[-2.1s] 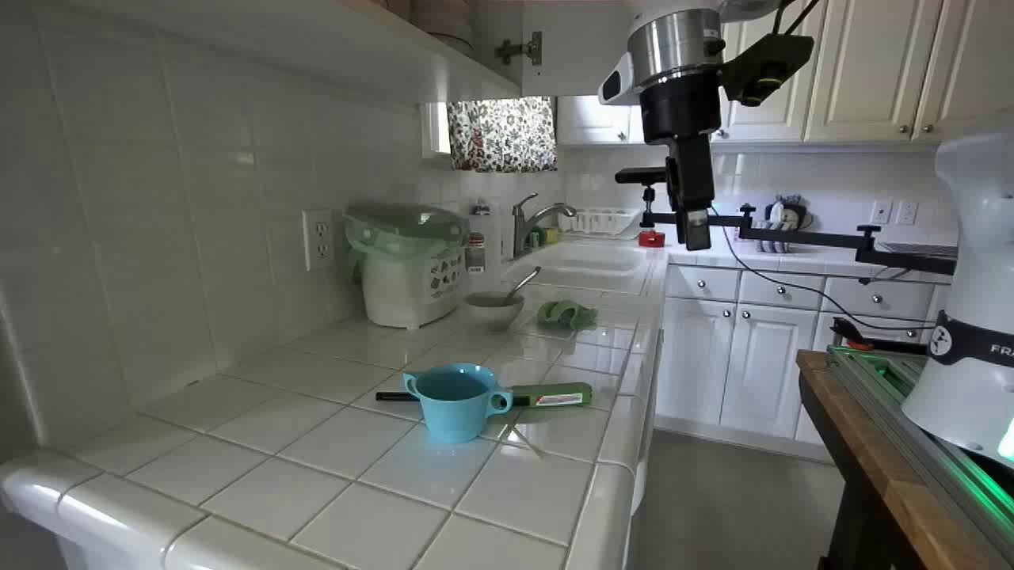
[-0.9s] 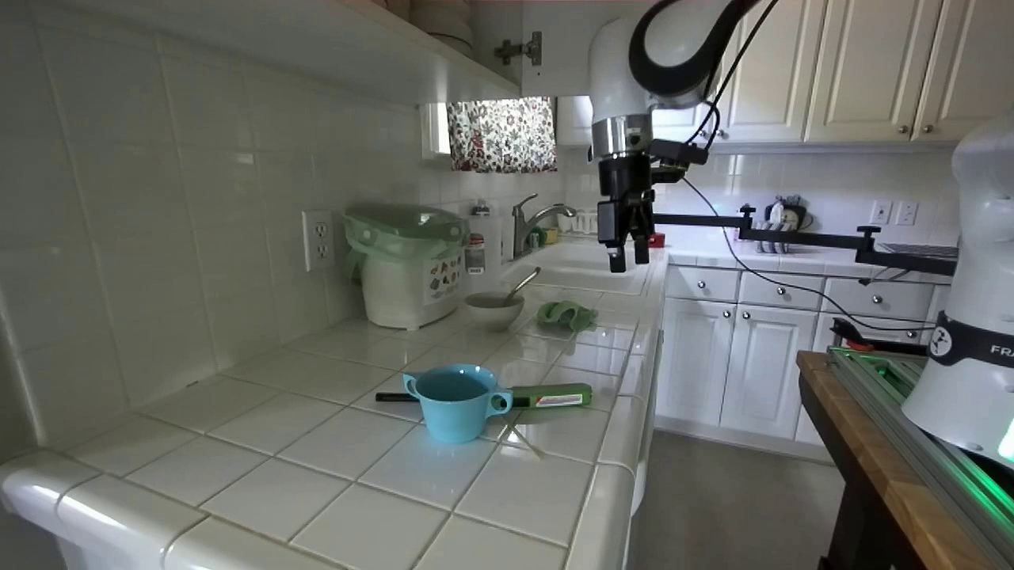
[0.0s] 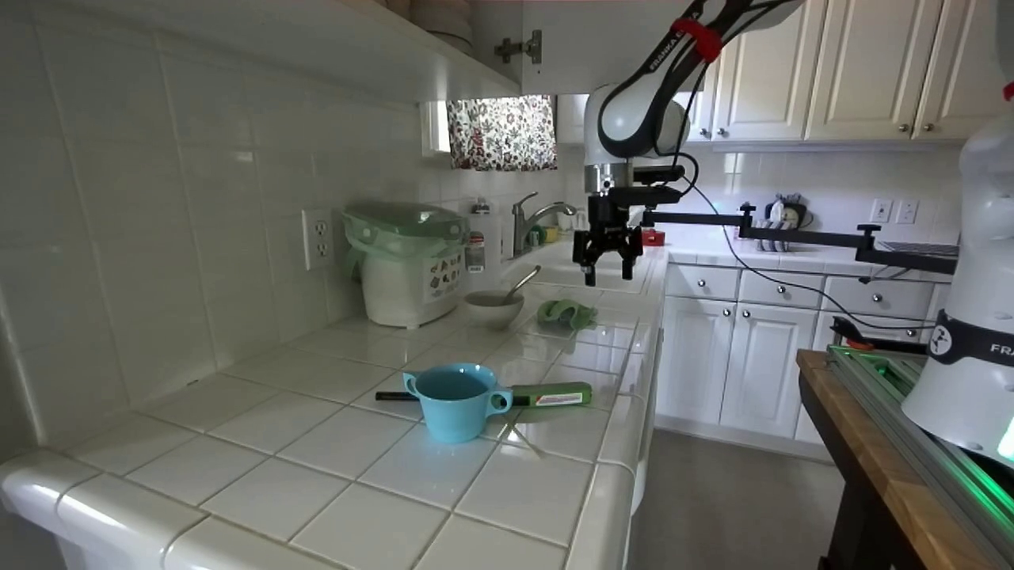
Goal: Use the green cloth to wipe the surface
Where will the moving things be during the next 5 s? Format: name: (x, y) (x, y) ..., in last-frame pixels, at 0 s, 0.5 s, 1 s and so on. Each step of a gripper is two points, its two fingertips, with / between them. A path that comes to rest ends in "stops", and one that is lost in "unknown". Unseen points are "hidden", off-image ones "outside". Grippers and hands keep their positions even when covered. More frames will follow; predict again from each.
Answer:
green cloth: (566, 315) (566, 315) (566, 315) (566, 315) (565, 315) (564, 311) (563, 303) (563, 294) (530, 297) (481, 306) (445, 313)
gripper: (626, 280)/(592, 286) (631, 292)/(595, 298) (617, 291)/(580, 293) (598, 296)/(561, 296) (574, 311)/(550, 311) (562, 310)/(559, 310) (604, 305)/(602, 305) (587, 279)/(585, 279) (532, 254)/(530, 254) (466, 258)/(465, 257) (458, 301)/(457, 301)

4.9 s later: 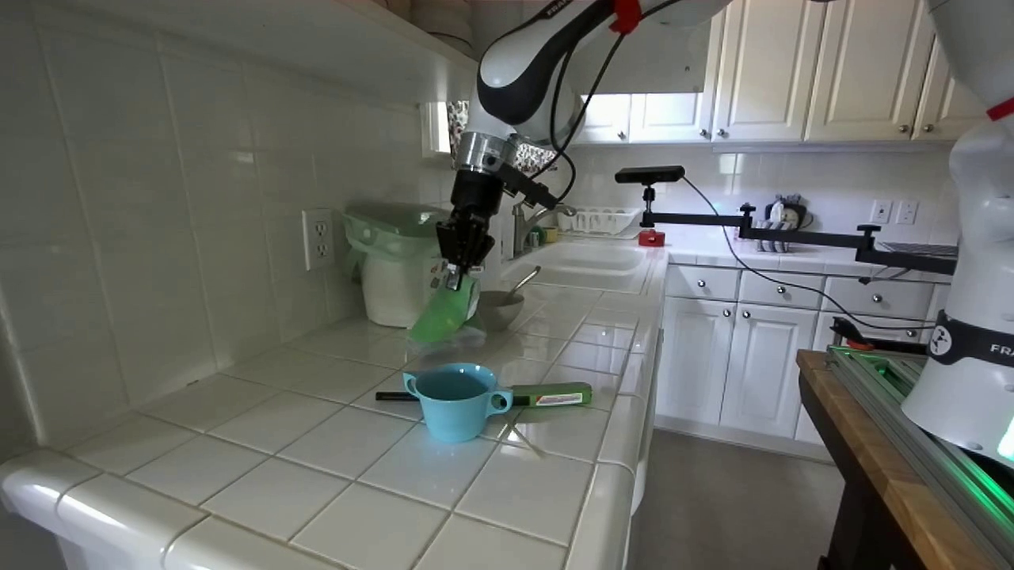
green cloth: (445, 312) (444, 318) (442, 323) (437, 330) (420, 341) (403, 351) (393, 358) (395, 358) (396, 358) (392, 365) (384, 377)
gripper: (456, 290)/(455, 290) (452, 307)/(451, 307) (449, 308)/(448, 307) (448, 307)/(447, 307) (438, 336)/(437, 336) (417, 352)/(416, 353) (380, 346)/(379, 347) (374, 372)/(372, 373) (410, 350)/(409, 351) (405, 363)/(403, 363) (387, 377)/(386, 378)

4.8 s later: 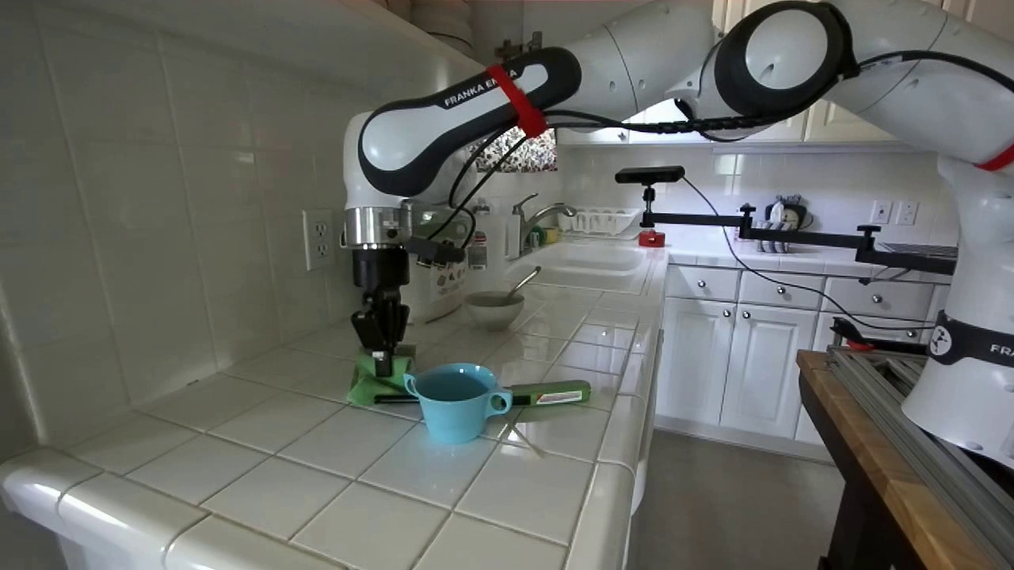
green cloth: (380, 380) (389, 373) (396, 368) (403, 363) (401, 364) (392, 369) (386, 373) (397, 365) (414, 364) (418, 366) (403, 364)
gripper: (389, 377)/(387, 377) (406, 366)/(405, 367) (450, 358)/(449, 359) (444, 359)/(443, 360) (410, 354)/(409, 355) (394, 356)/(393, 357) (404, 373)/(402, 374) (419, 361)/(418, 361) (440, 367)/(439, 368) (446, 369)/(445, 370) (424, 359)/(423, 359)

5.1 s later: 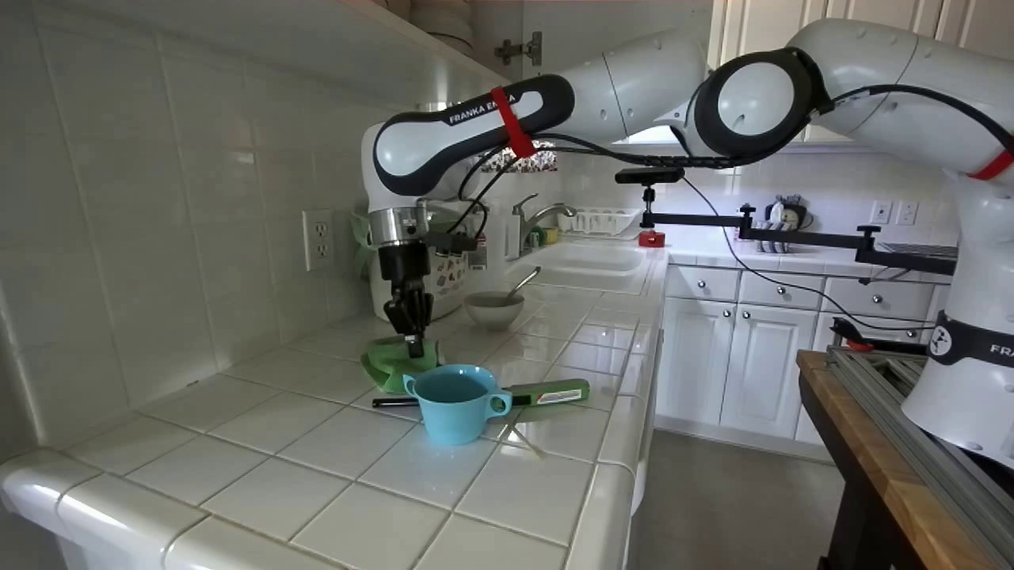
green cloth: (401, 364) (389, 369) (383, 370) (382, 371) (380, 377) (397, 373) (420, 369) (481, 362) (505, 362) (496, 361) (480, 358)
gripper: (420, 357)/(419, 358) (407, 370)/(406, 371) (401, 369)/(400, 370) (402, 372)/(401, 373) (403, 379)/(402, 380) (408, 382)/(408, 383) (448, 376)/(447, 376) (505, 362)/(504, 363) (534, 361)/(534, 362) (524, 361)/(524, 362) (497, 359)/(496, 362)

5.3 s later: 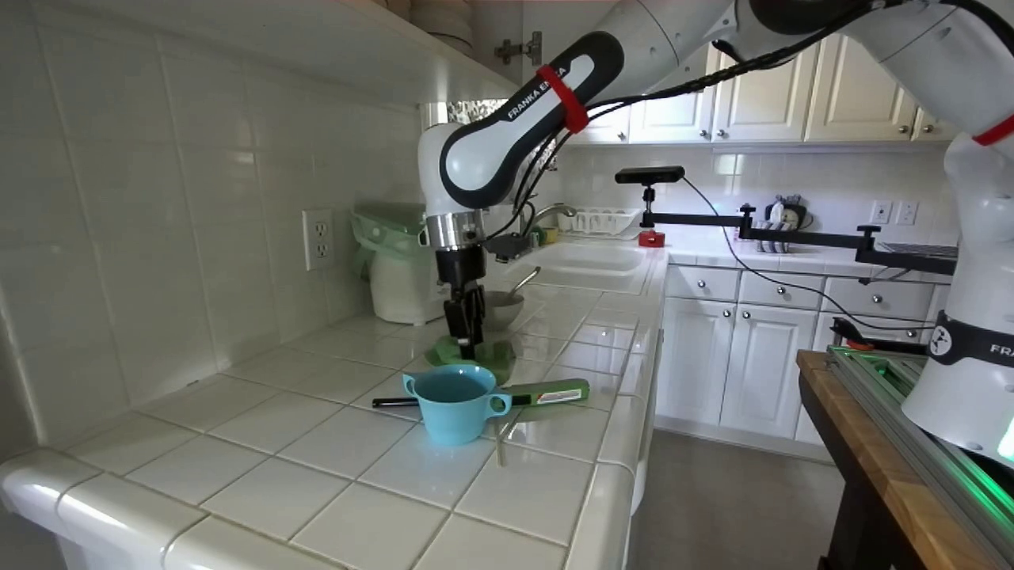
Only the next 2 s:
gripper: (479, 348)/(471, 359) (479, 314)/(466, 329) (501, 297)/(494, 312) (516, 257)/(516, 272) (540, 232)/(538, 230)

